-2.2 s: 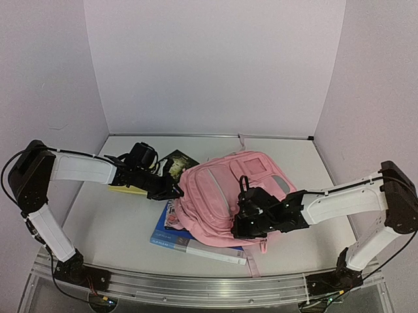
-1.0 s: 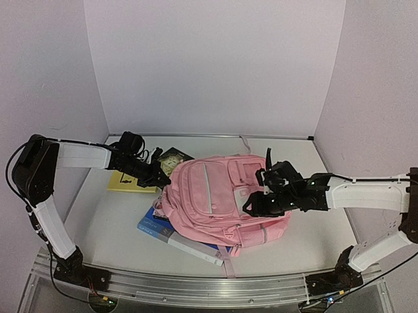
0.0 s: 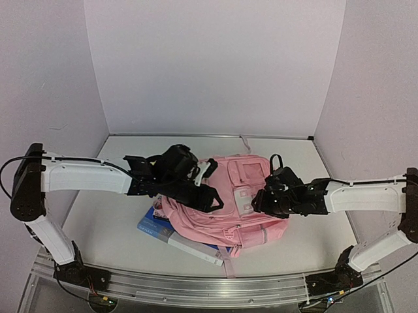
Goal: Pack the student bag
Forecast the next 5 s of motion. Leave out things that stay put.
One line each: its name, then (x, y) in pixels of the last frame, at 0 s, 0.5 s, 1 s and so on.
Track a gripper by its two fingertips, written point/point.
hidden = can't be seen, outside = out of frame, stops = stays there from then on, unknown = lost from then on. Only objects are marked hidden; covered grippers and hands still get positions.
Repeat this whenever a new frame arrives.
robot's left gripper: (209, 202)/(221, 205) (226, 232)/(236, 235) (228, 231)/(236, 234) (230, 229)/(237, 232) (233, 230)/(233, 230) (231, 229)/(232, 230) (230, 229)/(231, 229) (226, 227)/(227, 227) (211, 223)/(212, 223) (190, 217)/(191, 218) (177, 198)/(178, 199)
robot's right gripper: (253, 203)/(268, 208) (255, 199)/(270, 204) (255, 198)/(270, 203) (255, 200)/(269, 205) (255, 200)/(269, 205) (273, 198)/(289, 205) (284, 207)/(294, 212) (286, 207)/(287, 207) (288, 200)/(288, 201) (290, 198)/(291, 198) (293, 188)/(299, 191)

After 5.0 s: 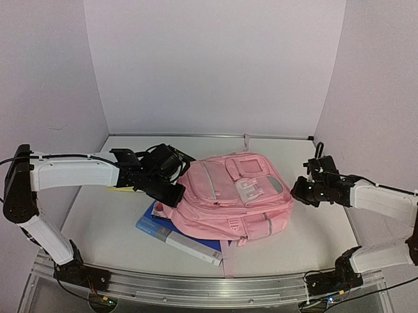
pink backpack: (229, 198) (227, 201) (226, 201) (225, 201) (224, 201) (223, 202) stops
robot's left gripper: (178, 199)/(179, 199) (175, 198)/(176, 198) (176, 196)/(177, 197) (176, 195)/(177, 196) (176, 195)/(177, 195) (177, 193)/(178, 193) (179, 190)/(180, 191) (172, 186)/(173, 186) (175, 186)/(176, 187) stops
robot's right gripper: (292, 191)/(296, 193) (266, 167)/(279, 168) (191, 196)/(208, 189) (187, 203)/(207, 194) (187, 204)/(207, 195) (192, 199)/(211, 193) (199, 195)/(201, 194) (229, 196)/(229, 196) (204, 205)/(215, 199) (203, 220)/(214, 212) (205, 215)/(214, 209)

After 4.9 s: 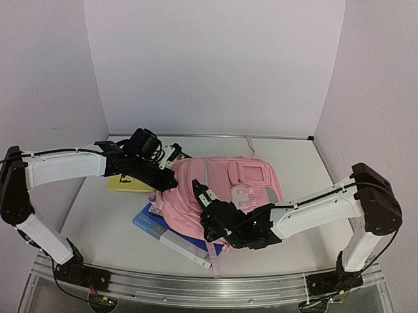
pink backpack: (220, 202) (221, 202) (223, 201) (225, 201) (232, 203) stops
yellow book: (134, 177) (134, 177) (134, 177) (134, 177) (134, 177) (134, 177) (134, 177) (134, 177) (135, 177) (140, 179) (147, 181)
small pink illustrated book: (175, 205) (175, 205) (175, 205) (175, 205) (175, 205) (175, 205) (175, 205) (175, 205) (175, 205) (177, 206) (185, 211)
robot's left gripper: (175, 185)/(176, 185) (175, 183)/(176, 183) (178, 168)/(179, 168) (182, 161)/(183, 161) (186, 154)/(192, 156) (131, 151)/(146, 144) (98, 167)/(107, 155) (105, 164)/(113, 155) (113, 172)/(120, 163) (122, 175)/(128, 165) (130, 175)/(133, 168)
robot's right gripper: (206, 214)/(215, 207) (211, 208)/(212, 208) (224, 198)/(225, 198) (225, 197)/(226, 196) (229, 196)/(230, 196) (238, 197)/(239, 197) (236, 198)/(237, 198) (235, 198)/(236, 198) stops

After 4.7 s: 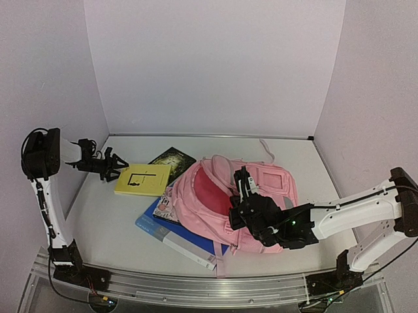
yellow book: (143, 179) (151, 182) (150, 175) (158, 165) (167, 162) (184, 180) (208, 184) (225, 190) (227, 192) (232, 193) (236, 194)
small pink illustrated book: (179, 207) (189, 214) stops
robot's left gripper: (123, 174)/(128, 165) (133, 177)/(135, 171) (131, 164)/(131, 163) (123, 133)/(124, 130) (142, 152)/(143, 149) (159, 167)/(160, 165) (186, 173)/(187, 171) (193, 175)/(204, 169) (191, 179)/(200, 176) (196, 188)/(204, 186) (213, 193)/(218, 192)
robot's right gripper: (232, 199)/(233, 198) (232, 198)/(233, 198) (233, 198)/(234, 197) (235, 195)/(236, 195) (238, 192)/(239, 192) (239, 193)/(240, 192) (237, 193)/(239, 193) stops

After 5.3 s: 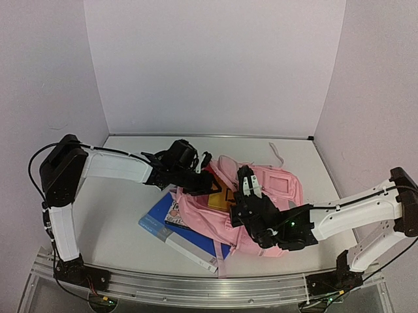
dark green book: (167, 168) (167, 168) (167, 168) (167, 168) (172, 170) (176, 174) (176, 174) (177, 173) (182, 173) (172, 174) (160, 176)
robot's left gripper: (213, 191)/(221, 190) (165, 165)/(182, 158) (123, 166)/(136, 152) (136, 157)/(148, 149) (150, 171)/(161, 165) (151, 190)/(163, 184) (155, 186)/(165, 180) (159, 181)/(165, 175) (164, 180)/(168, 175) (169, 179)/(169, 179) (153, 170)/(153, 170)
robot's right gripper: (236, 194)/(237, 193) (236, 194)/(237, 193) (226, 196)/(236, 193) (181, 167)/(212, 166) (174, 174)/(200, 176) (171, 170)/(189, 174) (171, 171)/(186, 174) (173, 172)/(187, 175) stops

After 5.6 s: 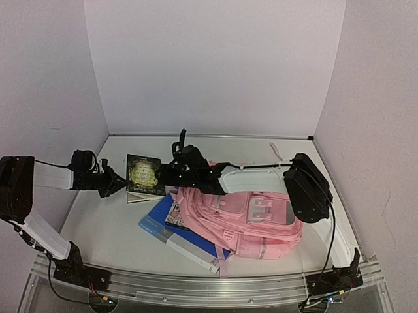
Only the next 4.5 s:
pink backpack: (240, 211) (240, 211) (241, 211) (242, 211) (243, 211) (243, 211) (246, 212) (252, 214) stops
dark green book: (146, 177) (146, 180) (146, 181) (148, 179) (149, 177) (148, 174) (143, 175) (139, 159) (143, 140) (150, 133)
thick blue book: (187, 233) (187, 233) (187, 233) (189, 233) (189, 233) (190, 233) (192, 235) (198, 235) stops
small pink illustrated book: (189, 214) (189, 214) (190, 214) (191, 214) (191, 214) (192, 214) (194, 217) (199, 220) stops
robot's left gripper: (126, 183)/(127, 182) (120, 189)/(128, 180) (127, 189)/(134, 180) (130, 186)/(137, 178) (132, 181)/(136, 174) (141, 173)/(145, 167) (142, 177)/(142, 177) (132, 160)/(132, 160) (134, 145)/(134, 144) (142, 143)/(142, 143)
robot's right gripper: (157, 175)/(172, 176) (151, 177)/(167, 179) (152, 179)/(167, 182) (154, 183)/(168, 186) (156, 179)/(169, 183) (153, 180)/(165, 185) (153, 183)/(165, 188) (159, 172)/(178, 178) (159, 152)/(175, 160) (161, 151)/(165, 154)

